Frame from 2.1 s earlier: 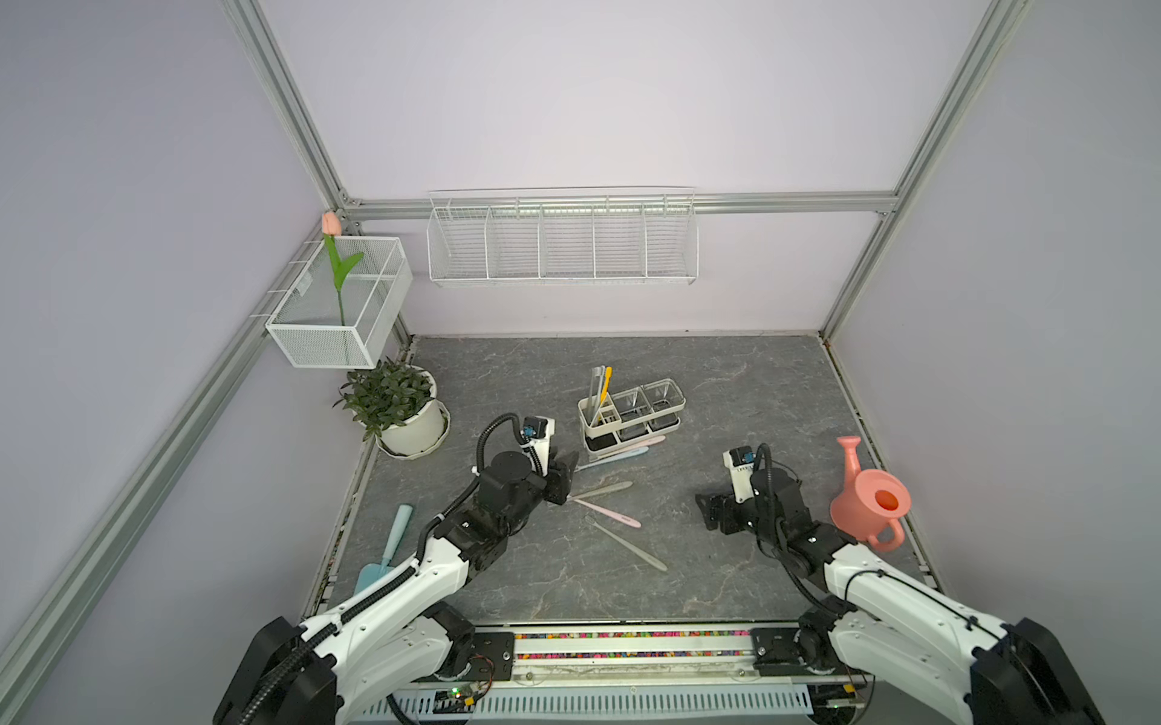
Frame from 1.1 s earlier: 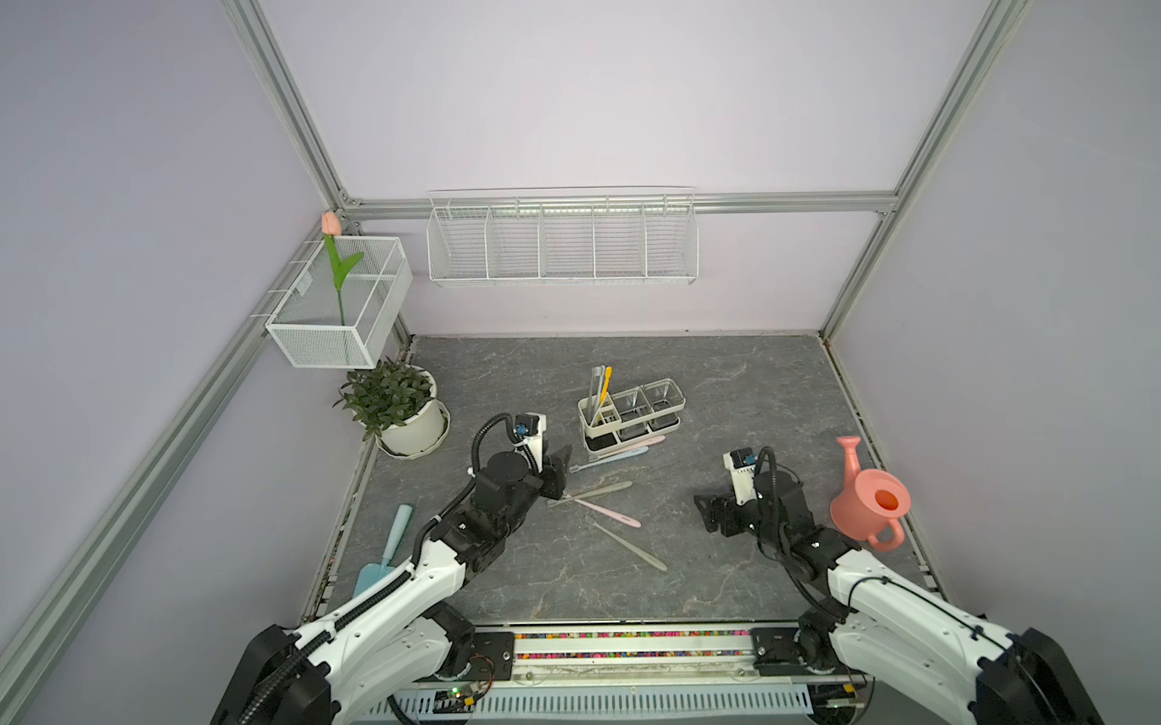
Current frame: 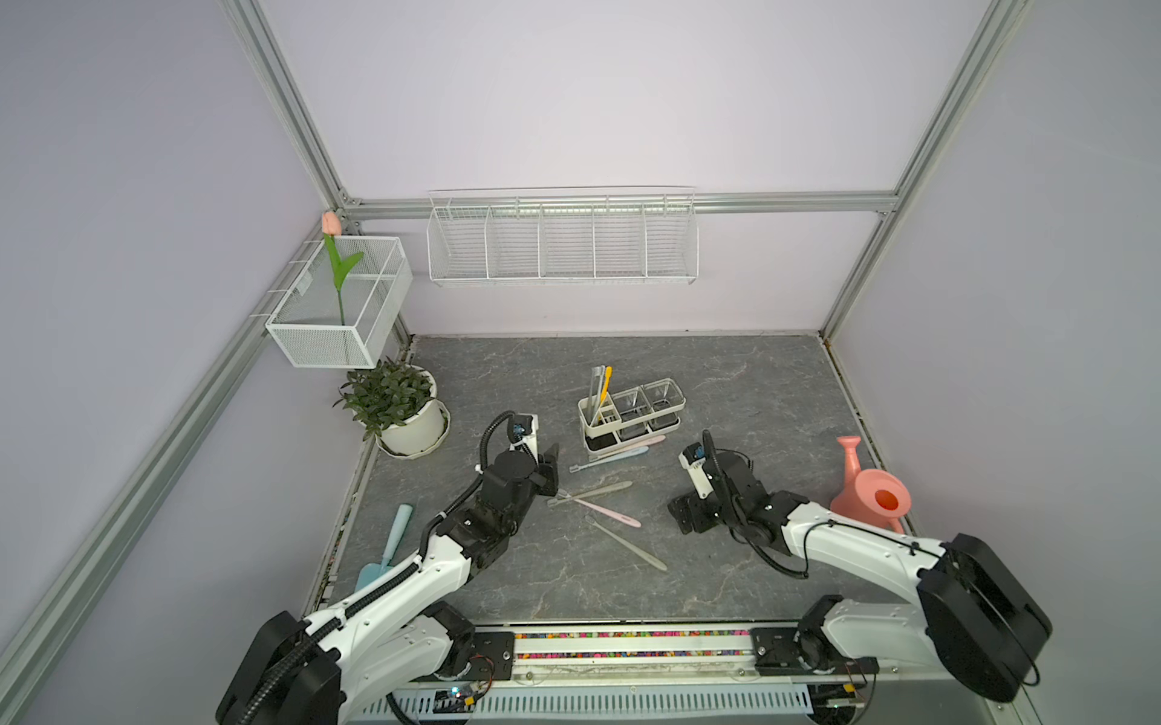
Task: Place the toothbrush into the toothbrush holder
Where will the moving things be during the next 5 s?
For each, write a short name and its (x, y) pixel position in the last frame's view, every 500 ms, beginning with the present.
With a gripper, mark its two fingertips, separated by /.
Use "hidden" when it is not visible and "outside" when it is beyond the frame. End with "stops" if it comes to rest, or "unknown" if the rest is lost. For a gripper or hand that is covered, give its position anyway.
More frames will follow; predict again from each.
robot's right gripper: (669, 508)/(702, 491) (647, 527)/(681, 503) (634, 540)/(662, 517) (633, 555)/(657, 532) (639, 560)/(663, 537) (648, 558)/(670, 537) (643, 564)/(663, 543) (633, 564)/(648, 547) (630, 561)/(641, 549) (626, 559)/(634, 549) (623, 555)/(628, 550)

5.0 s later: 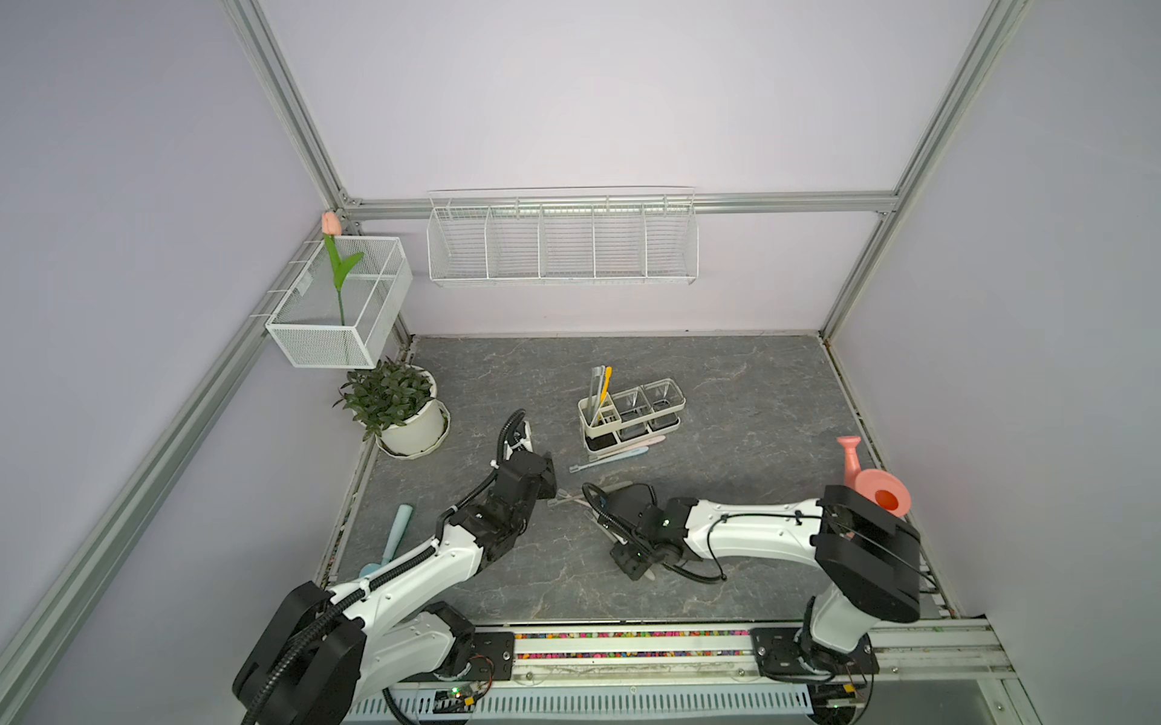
beige toothbrush: (622, 549) (624, 545) hidden hidden (632, 496) (627, 483) (623, 477) (616, 478) (603, 488) stops
robot's left gripper: (524, 458)/(549, 456) (525, 460)/(551, 458) (531, 457)/(558, 456) (549, 455)/(576, 455) (568, 452)/(593, 455) (575, 450)/(600, 455) (588, 454)/(610, 460) (593, 453)/(613, 458) (600, 455)/(606, 456) stops
robot's right gripper: (623, 555)/(628, 550) (628, 555)/(632, 550) (635, 545)/(639, 541) (640, 522)/(645, 518) (636, 507)/(641, 503) (638, 501)/(643, 497) (628, 490)/(634, 486) (612, 483)/(618, 479) (606, 482)/(612, 477) (619, 474)/(626, 470) (642, 480)/(678, 464)

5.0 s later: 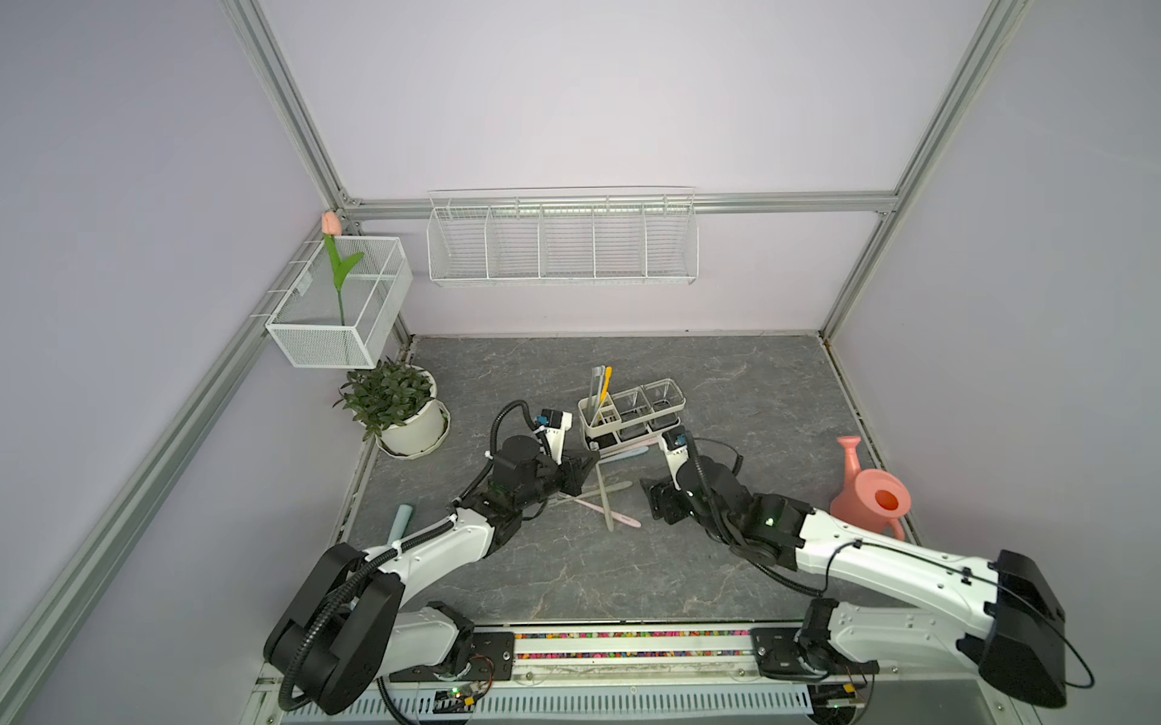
beige toothbrush: (604, 489) (603, 488) (603, 487) (602, 486) (600, 486) (600, 485) (595, 475) (592, 444) (599, 402) (599, 388) (597, 387)
robot's left gripper: (595, 455)/(597, 455) (594, 452)/(595, 453) (593, 452)/(595, 452) (592, 450)/(594, 451) (591, 452)/(593, 452) (590, 451)/(592, 452) (586, 451)/(588, 452) (582, 408)/(584, 409) (589, 358)/(591, 359) stops
robot's right gripper: (642, 480)/(678, 464) (667, 478)/(713, 463) (688, 477)/(733, 467) (697, 476)/(741, 469) (701, 478)/(745, 473) (700, 485)/(742, 479) stops

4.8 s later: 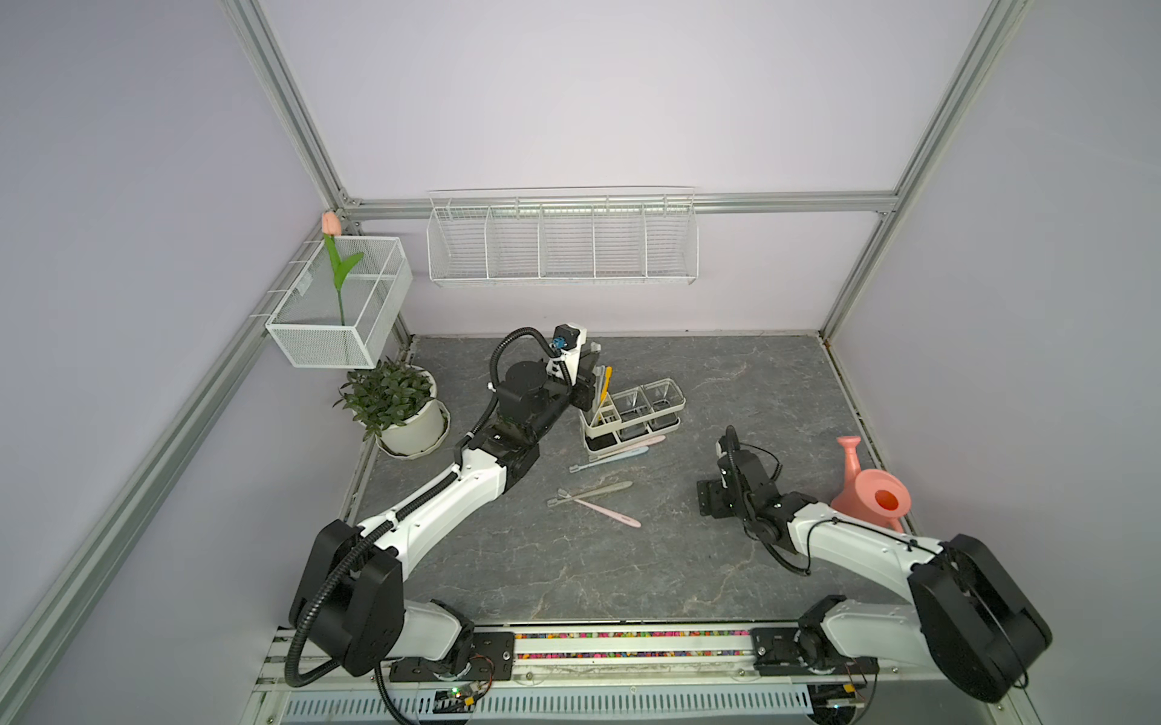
robot's left gripper: (594, 352)/(597, 354) (594, 353)/(597, 354) (591, 355)/(594, 356) (592, 358)/(595, 359) (595, 363)/(597, 363) (594, 366)/(597, 367) (593, 375)/(595, 376) (592, 378)/(594, 379) (594, 382)/(597, 383) stops

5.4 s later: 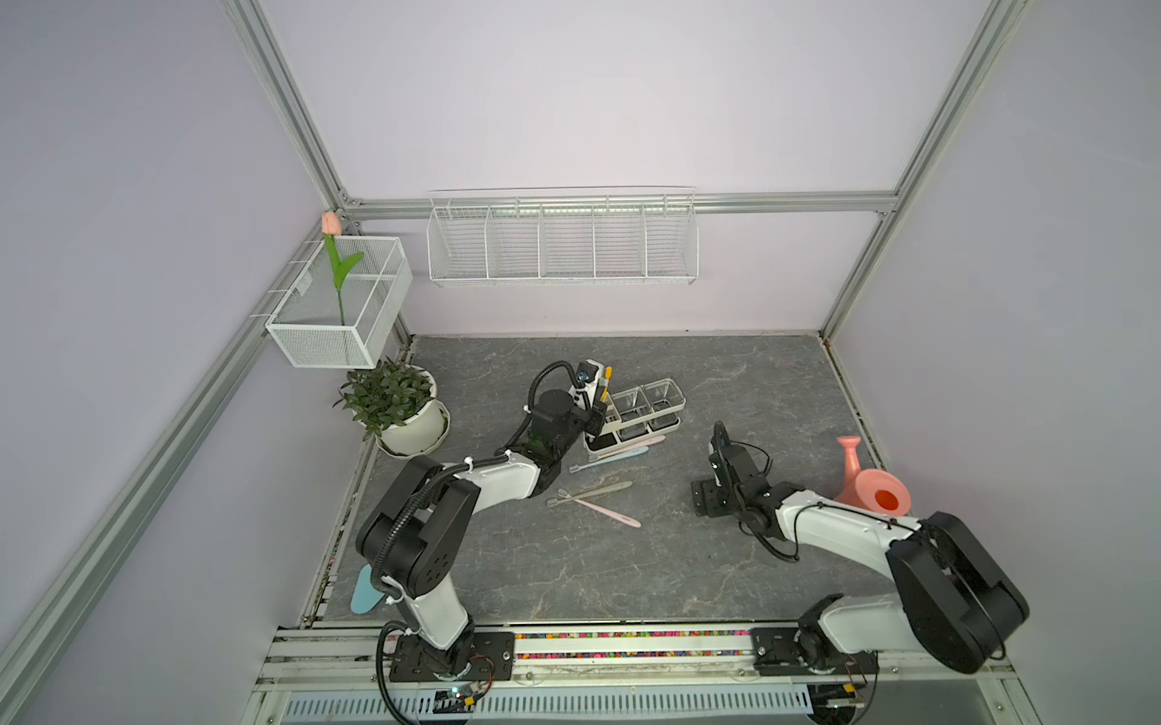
robot's left gripper: (601, 387)/(603, 388) (601, 387)/(603, 388) (600, 386)/(603, 387) (596, 388)/(606, 393) (589, 392)/(604, 399) (580, 383)/(598, 391) (553, 420)/(574, 427) (536, 435)/(564, 441) stops
robot's right gripper: (696, 492)/(735, 484) (695, 492)/(735, 485) (695, 492)/(735, 485) (695, 492)/(735, 485) (695, 492)/(734, 485) (695, 492)/(734, 485) (690, 495)/(729, 486) (679, 498)/(713, 485) (676, 498)/(709, 484) (663, 507)/(693, 489) (653, 515)/(682, 494)

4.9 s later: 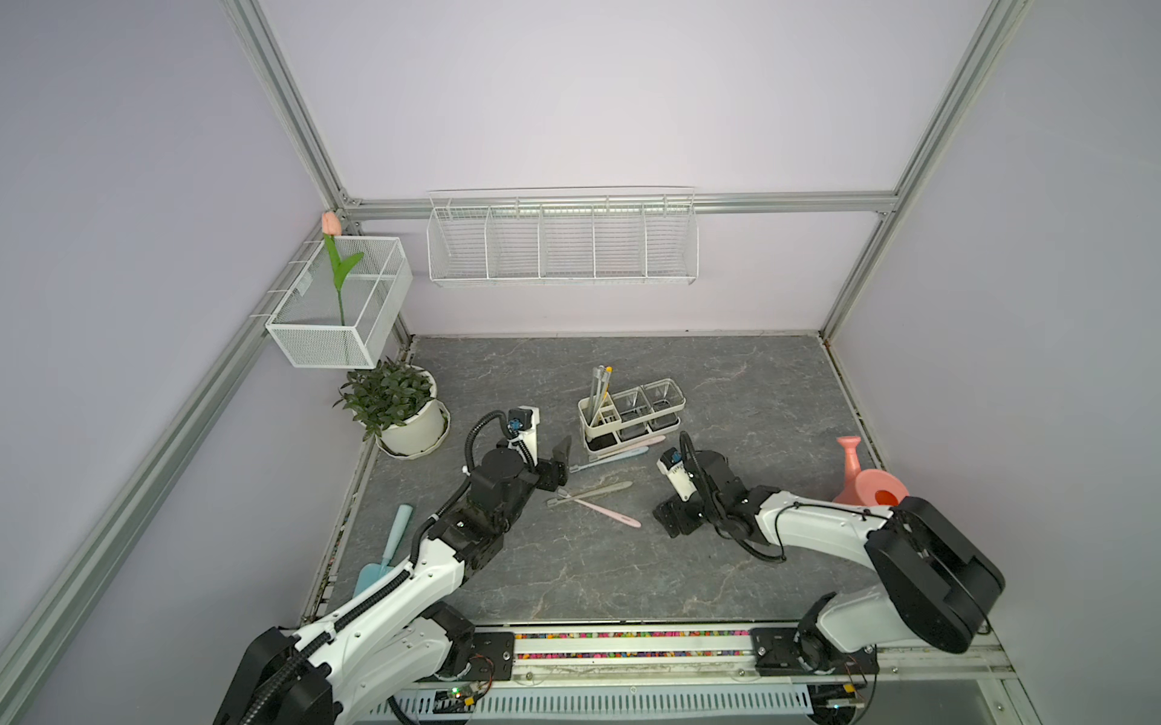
robot's right gripper: (654, 514)/(683, 493) (641, 517)/(670, 492) (616, 512)/(644, 481) (601, 494)/(624, 464) (599, 498)/(617, 470) (596, 502)/(612, 477) (596, 501)/(609, 480) (596, 496)/(605, 482) (598, 495)/(605, 484) stops

